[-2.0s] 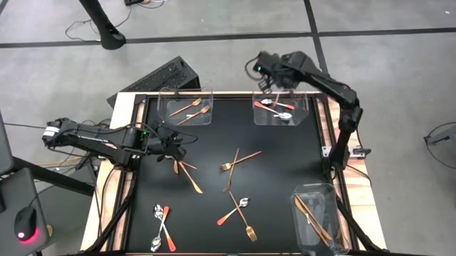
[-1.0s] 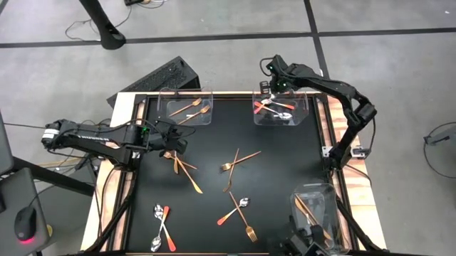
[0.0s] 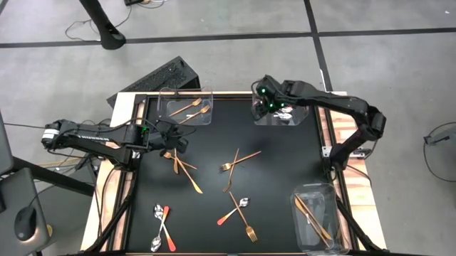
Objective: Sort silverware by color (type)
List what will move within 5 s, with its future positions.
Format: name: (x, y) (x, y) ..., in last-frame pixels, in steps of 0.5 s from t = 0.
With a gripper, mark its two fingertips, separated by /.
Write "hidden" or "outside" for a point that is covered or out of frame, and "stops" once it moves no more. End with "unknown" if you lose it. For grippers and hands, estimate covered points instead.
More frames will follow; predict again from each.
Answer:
copper fork: (244, 218) (244, 218) (244, 218) (244, 218) (244, 218) (244, 218) (244, 218) (244, 217) (247, 213) (243, 196) (223, 163)
robot's left gripper: (178, 128)/(183, 131) (185, 128)/(189, 132) (187, 134)/(190, 139) (189, 138)/(191, 143) (189, 140)/(191, 145) (188, 141)/(190, 146) (187, 140)/(189, 145) (182, 142)/(184, 147) (182, 142)/(184, 147) (184, 138)/(186, 143) (181, 129)/(184, 133)
robot's right gripper: (255, 111)/(262, 107) (241, 126)/(248, 122) (236, 157)/(243, 153) (240, 179)/(248, 175) (239, 205)/(246, 201) (235, 211)/(243, 208) (238, 212)/(243, 208) (235, 218)/(240, 214) (238, 211)/(238, 211) (250, 200)/(251, 199) (221, 145)/(221, 144)

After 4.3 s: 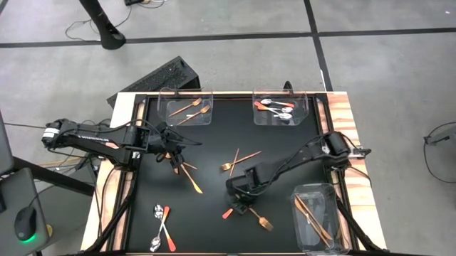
copper fork: (251, 210) (231, 176) (212, 142) (192, 113) (195, 112) (194, 114) stops
robot's left gripper: (182, 142)/(184, 147) (187, 133)/(190, 137) (170, 126)/(174, 130) (169, 131)/(173, 133) (165, 129)/(170, 131) (163, 127)/(168, 130) (163, 127)/(168, 129) (164, 127)/(169, 130) (178, 123)/(182, 127) (201, 137)/(204, 142) (204, 135)/(206, 140)
robot's right gripper: (246, 210)/(246, 209) (235, 167)/(235, 165) (203, 119)/(204, 118) (187, 97)/(187, 96) (187, 96)/(187, 95) (196, 102)/(196, 100) (198, 103)/(202, 94) (224, 118)/(228, 110) (235, 138)/(241, 132) (244, 167)/(248, 159) (251, 169)/(256, 162)

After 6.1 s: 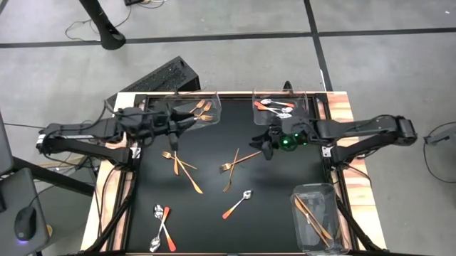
robot's left gripper: (194, 115)/(196, 121) (183, 113)/(185, 119) (178, 114)/(180, 119) (183, 126)/(183, 132) (178, 147)/(176, 152) (176, 165)/(175, 169) (176, 175)/(176, 179) (180, 175)/(179, 179) (181, 173)/(180, 176) (184, 190)/(184, 192) (188, 194)/(189, 196)
robot's right gripper: (249, 144)/(252, 139) (237, 151)/(238, 149) (235, 146)/(235, 146) (230, 161)/(230, 161) (227, 187)/(227, 186) (213, 188)/(213, 187) (214, 185)/(214, 185) (223, 191)/(223, 190) (229, 193)/(232, 189) (226, 198)/(229, 193) (237, 191)/(240, 186)

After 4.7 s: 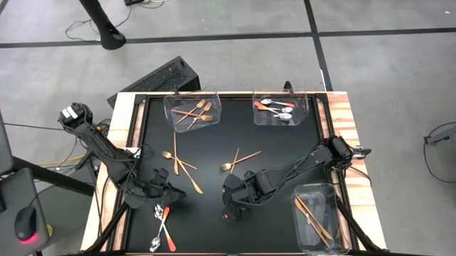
gold knife: (188, 174) (188, 174) (188, 174) (188, 174) (189, 174) (191, 174) (192, 174) (210, 161) (247, 156) (279, 161) (314, 189)
robot's left gripper: (185, 194)/(186, 196) (185, 189)/(186, 191) (166, 170)/(169, 173) (163, 153)/(165, 156) (158, 146)/(160, 149) (157, 141)/(160, 143) (157, 137)/(159, 140) (157, 133)/(160, 136) (168, 133)/(170, 136) (182, 134)/(185, 136) (205, 147)/(207, 149)
robot's right gripper: (230, 199)/(234, 194) (220, 183)/(223, 179) (195, 160)/(198, 156) (186, 177)/(189, 170) (182, 171)/(185, 165) (186, 180)/(189, 173) (194, 176)/(194, 175) (207, 164)/(207, 163) (245, 155)/(246, 154) (281, 162)/(281, 161) (322, 189)/(323, 188)

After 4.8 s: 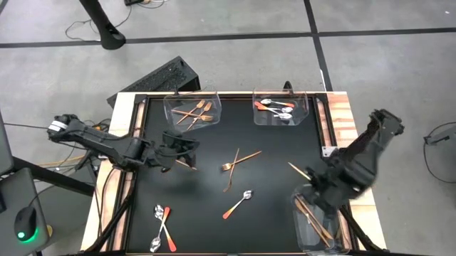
gold knife: (309, 178) (322, 205) (317, 209) (313, 212) stops
robot's left gripper: (197, 141)/(199, 143) (214, 152)/(216, 154) (217, 150)/(219, 151) (218, 152)/(220, 153) (219, 150)/(221, 152) (207, 129)/(209, 132) (185, 134)/(187, 137) (174, 141)/(175, 144) (173, 146)/(174, 150) (177, 144)/(178, 148) (178, 144)/(180, 148)
robot's right gripper: (309, 178)/(310, 178) (326, 207)/(327, 206) (317, 208)/(318, 206) (315, 207)/(318, 205) (311, 216)/(318, 210) (286, 193)/(293, 187) (249, 164)/(256, 160) (232, 158)/(239, 156) (221, 169)/(229, 168) (231, 189)/(237, 187) (229, 189)/(235, 186)

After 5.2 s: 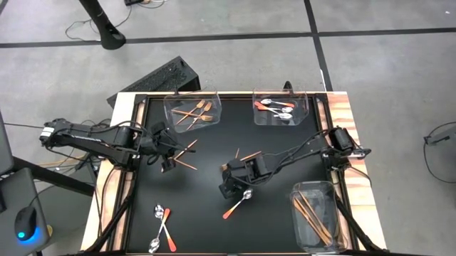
red-handled silver spoon: (237, 204) (237, 204) (237, 204) (237, 203) (238, 200) (239, 197) (246, 177) (262, 131) (274, 108) (278, 106) (275, 110)
robot's left gripper: (178, 145)/(180, 148) (179, 144)/(180, 148) (180, 144)/(181, 148) (181, 144)/(182, 147) (181, 143)/(183, 146) (181, 142)/(183, 145) (181, 140)/(183, 144) (186, 132)/(188, 135) (186, 126)/(189, 128) (187, 129)/(189, 131) (180, 166)/(182, 168)
robot's right gripper: (229, 190)/(235, 186) (230, 191)/(235, 188) (233, 199)/(236, 193) (237, 199)/(236, 192) (240, 201)/(238, 194) (244, 203)/(241, 198) (243, 188)/(243, 187) (260, 136)/(260, 135) (283, 106)/(283, 105) (277, 100)/(279, 94) (267, 109)/(271, 103)

